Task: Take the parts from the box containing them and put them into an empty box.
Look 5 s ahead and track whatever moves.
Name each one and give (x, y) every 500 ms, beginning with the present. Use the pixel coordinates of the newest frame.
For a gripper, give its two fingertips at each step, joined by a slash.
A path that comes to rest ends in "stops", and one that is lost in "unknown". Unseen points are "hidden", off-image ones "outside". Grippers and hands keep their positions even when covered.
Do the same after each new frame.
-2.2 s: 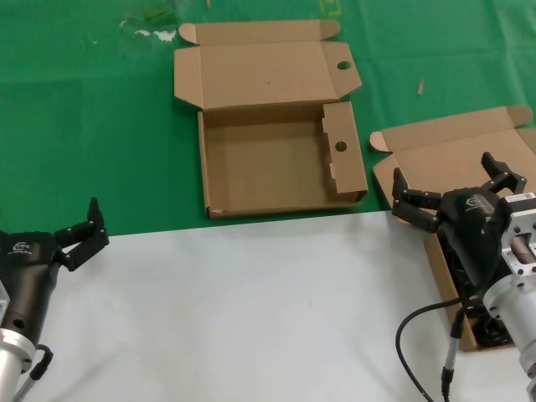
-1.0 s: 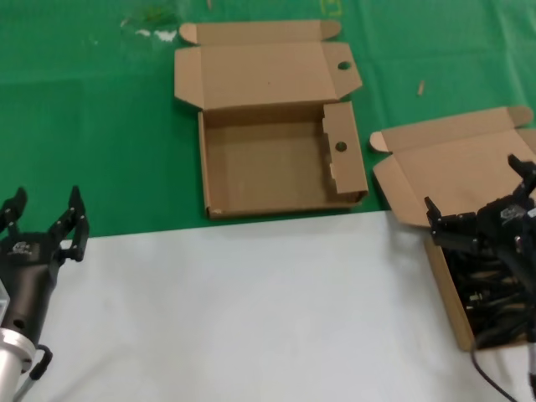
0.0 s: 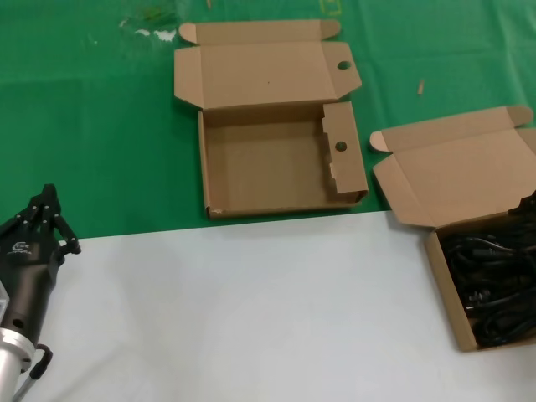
bundled black power cord: (500, 252) (500, 252) (500, 252) (500, 251) (500, 248) (493, 224) (401, 148) (302, 129) (269, 139) (264, 140) (259, 141)
robot's right gripper: (518, 304)/(514, 219) (515, 297)/(508, 217) (511, 303)/(505, 234) (506, 288)/(504, 240) (502, 266)/(501, 247) (505, 243)/(504, 231) (422, 152)/(422, 138) (282, 130)/(281, 117) (255, 144)/(254, 132) (253, 133)/(252, 112) (233, 71)/(250, 19)

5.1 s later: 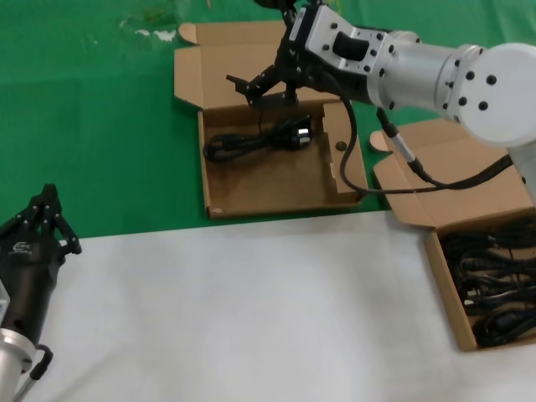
robot's left gripper: (45, 187)/(51, 187) (40, 187)/(56, 187) (24, 190)/(69, 189) (7, 195)/(82, 194) outside/(90, 198) stops
robot's right gripper: (233, 74)/(254, 14) (230, 92)/(266, 13) (239, 105)/(295, 28) (269, 114)/(340, 53) (317, 131)/(396, 89) (375, 160)/(459, 138) (396, 172)/(481, 157) stops

